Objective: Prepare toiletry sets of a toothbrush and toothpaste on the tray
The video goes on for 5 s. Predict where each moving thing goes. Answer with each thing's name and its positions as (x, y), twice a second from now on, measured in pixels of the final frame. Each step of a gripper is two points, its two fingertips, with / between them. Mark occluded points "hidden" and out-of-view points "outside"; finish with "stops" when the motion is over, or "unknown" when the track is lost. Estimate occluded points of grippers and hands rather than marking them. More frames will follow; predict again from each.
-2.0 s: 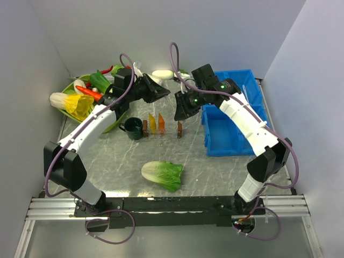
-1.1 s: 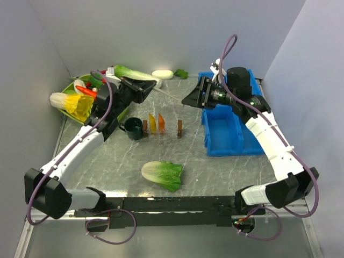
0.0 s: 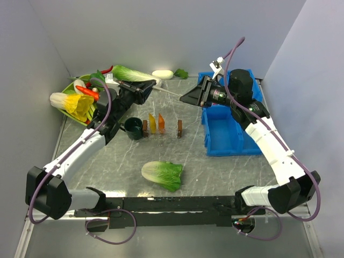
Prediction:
grey toothbrush: (168, 92) (168, 91) (172, 88) (178, 89) (187, 110) (188, 124) (188, 127) (187, 127) (185, 119) (184, 114) (184, 114)
robot's left gripper: (155, 82)/(155, 81) (156, 81)/(156, 80) (158, 87)/(160, 73) (136, 82)/(148, 75) (164, 90)/(175, 103) (180, 109)/(188, 125) (183, 115)/(189, 129) (187, 133)/(188, 135) (183, 128)/(184, 129) (186, 124)/(187, 125) (186, 124)/(187, 125)
robot's right gripper: (180, 98)/(182, 99) (180, 97)/(181, 97) (183, 93)/(184, 93) (198, 97)/(200, 97) (202, 114)/(204, 113) (198, 126)/(200, 126) (198, 127)/(199, 127) (196, 126)/(198, 126) (189, 117)/(197, 119) (188, 104)/(195, 107) (186, 101)/(190, 102)

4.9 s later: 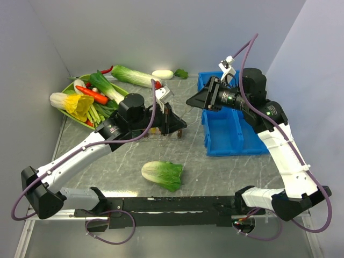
grey toothbrush: (184, 114) (184, 115) (183, 116) (182, 116) (183, 116) (183, 115) (185, 113) (175, 109) (174, 108) (174, 112) (172, 117)
robot's left gripper: (186, 124)/(187, 125) (187, 125)/(187, 125) (186, 126)/(186, 127) (186, 125)/(186, 126) (186, 124)/(187, 125) (173, 115)/(185, 125) (122, 107)/(139, 108) (106, 106)/(125, 102) (106, 111)/(125, 107) stops
robot's right gripper: (187, 101)/(191, 103) (186, 102)/(187, 103) (184, 104)/(186, 104) (181, 106)/(187, 107) (182, 107)/(183, 108) (187, 102)/(189, 102) (189, 96)/(191, 96) (175, 94)/(177, 94) (174, 95)/(176, 94) (172, 98)/(175, 97) (171, 104)/(174, 103)

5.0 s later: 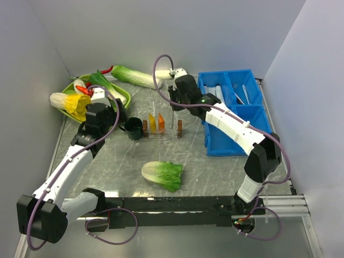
robot's left gripper: (107, 113)/(125, 110) (108, 113)/(127, 111) (108, 114)/(127, 112) (108, 115)/(127, 113) (108, 116)/(127, 114) (108, 117)/(127, 115) (108, 117)/(127, 115) (108, 118)/(127, 116) (109, 118)/(127, 116) (110, 118)/(128, 116) (105, 103)/(123, 97)
robot's right gripper: (171, 104)/(174, 103) (169, 106)/(171, 105) (167, 107)/(170, 106) (167, 108)/(169, 107) (167, 109)/(169, 108) (166, 110)/(168, 109) (166, 110)/(169, 109) (163, 113)/(171, 110) (162, 114)/(173, 109) (163, 108)/(176, 103) (191, 94)/(206, 93)

